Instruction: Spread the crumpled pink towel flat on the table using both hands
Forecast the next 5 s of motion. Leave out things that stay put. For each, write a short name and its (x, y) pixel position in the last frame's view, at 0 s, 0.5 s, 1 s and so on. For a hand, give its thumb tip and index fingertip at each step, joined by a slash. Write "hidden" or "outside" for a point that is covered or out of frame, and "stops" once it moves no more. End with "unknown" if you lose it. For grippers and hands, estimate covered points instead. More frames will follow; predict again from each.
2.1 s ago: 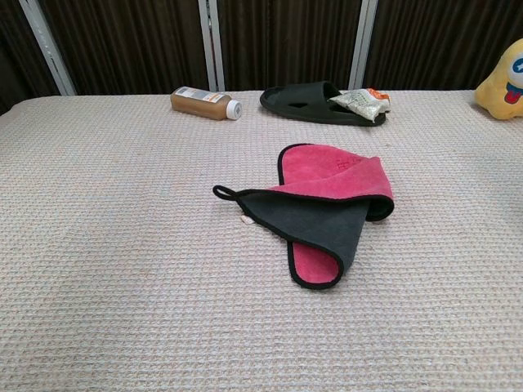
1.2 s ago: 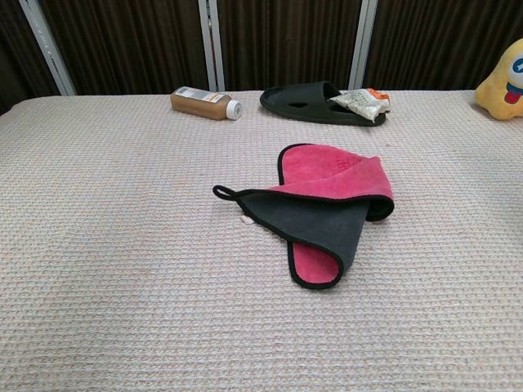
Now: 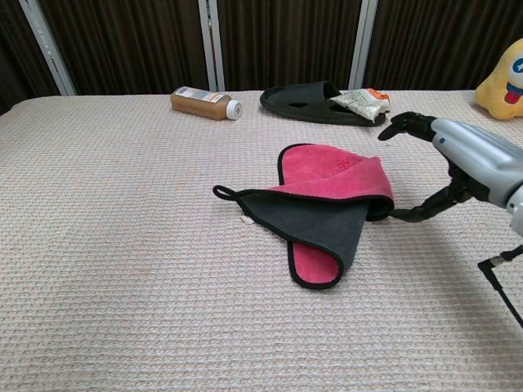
pink and grey towel: (323, 204) (323, 203) (324, 202) (325, 200) (325, 197) (328, 179) (328, 135) (314, 104) (314, 95) stops
left robot hand: outside outside outside outside outside outside outside outside (105, 96)/(114, 54) (182, 76)/(188, 49) (212, 80)/(215, 60)
right robot hand: (390, 212)/(379, 138) (379, 205)/(375, 148) (381, 194)/(382, 159) (389, 181)/(392, 160) (391, 170)/(395, 154) (393, 115)/(391, 94) (391, 52)/(380, 27) outside outside outside outside

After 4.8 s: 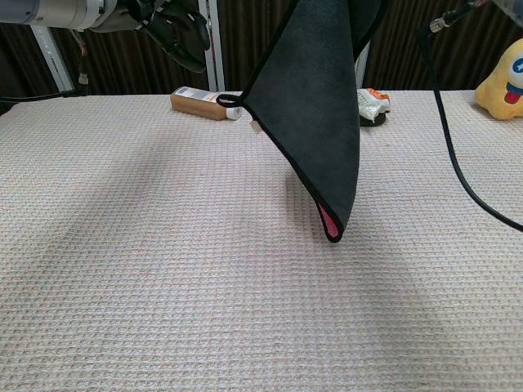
pink and grey towel: (315, 89) (311, 95) (313, 94) (320, 90) (323, 85) (331, 83) (340, 78) (341, 69) (337, 72) (348, 95) (358, 134)
left robot hand: (203, 69)/(208, 48) (224, 96)/(226, 78) (253, 112)/(255, 81) (262, 107)/(265, 82) (259, 103)/(263, 81) (224, 78)/(227, 57) (203, 25)/(209, 6) (212, 19)/(217, 2) (229, 27)/(230, 8) (241, 70)/(239, 55) (234, 134)/(230, 120)
right robot hand: outside outside outside outside outside outside outside outside outside (433, 26)/(433, 10) (459, 96)/(456, 80)

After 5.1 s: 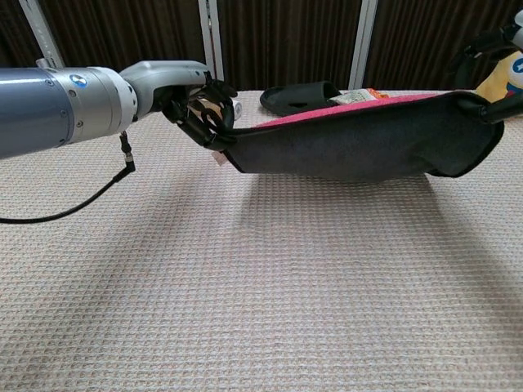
pink and grey towel: (360, 139) (369, 176) (375, 195) (379, 205) (383, 212) stops
left robot hand: (233, 143)/(229, 128) (237, 179)/(231, 166) (240, 203)/(233, 190) (240, 229)/(246, 209) (234, 253)/(252, 192) (235, 230)/(247, 154) (272, 189)/(276, 143) (302, 180)/(301, 152) (320, 187)/(318, 166) (322, 195)/(321, 174) (330, 198)/(329, 177)
right robot hand: (463, 105)/(459, 90) (478, 146)/(475, 134) (495, 180)/(491, 168) (501, 201)/(495, 187) (507, 221)/(488, 163) outside outside outside outside outside outside

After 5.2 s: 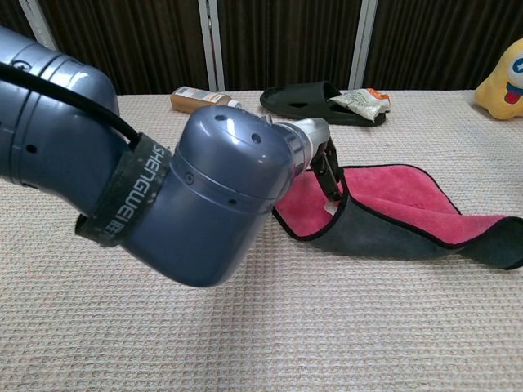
pink and grey towel: (385, 214) (386, 214) (386, 216) (385, 217) (383, 222) (382, 225) (382, 225) (382, 225) (382, 225) (382, 226) (382, 230)
left robot hand: (339, 198)/(338, 180) (358, 199)/(355, 183) (367, 223)/(364, 198) (361, 239)/(359, 211) (380, 269)/(382, 237) (365, 279)/(381, 238) (341, 289)/(367, 246) (345, 308)/(369, 268) (356, 314)/(372, 283) (358, 305)/(368, 286) (352, 304)/(360, 291)

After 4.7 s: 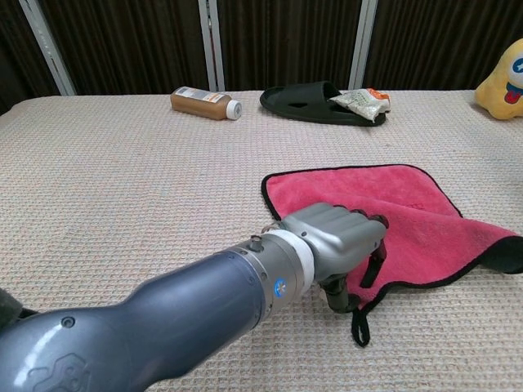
pink and grey towel: (382, 227) (382, 232) (381, 235) (380, 239) (380, 241) (380, 243) (379, 244) (379, 244) (379, 244) (379, 244) (374, 244)
left robot hand: (358, 301)/(365, 287) (348, 306)/(355, 293) (333, 309)/(341, 297) (322, 314)/(330, 302) (315, 318)/(323, 306) (309, 321)/(317, 309) (289, 338)/(339, 280) (277, 286)/(336, 220) (259, 233)/(299, 195) (247, 231)/(284, 203) (231, 233)/(270, 201)

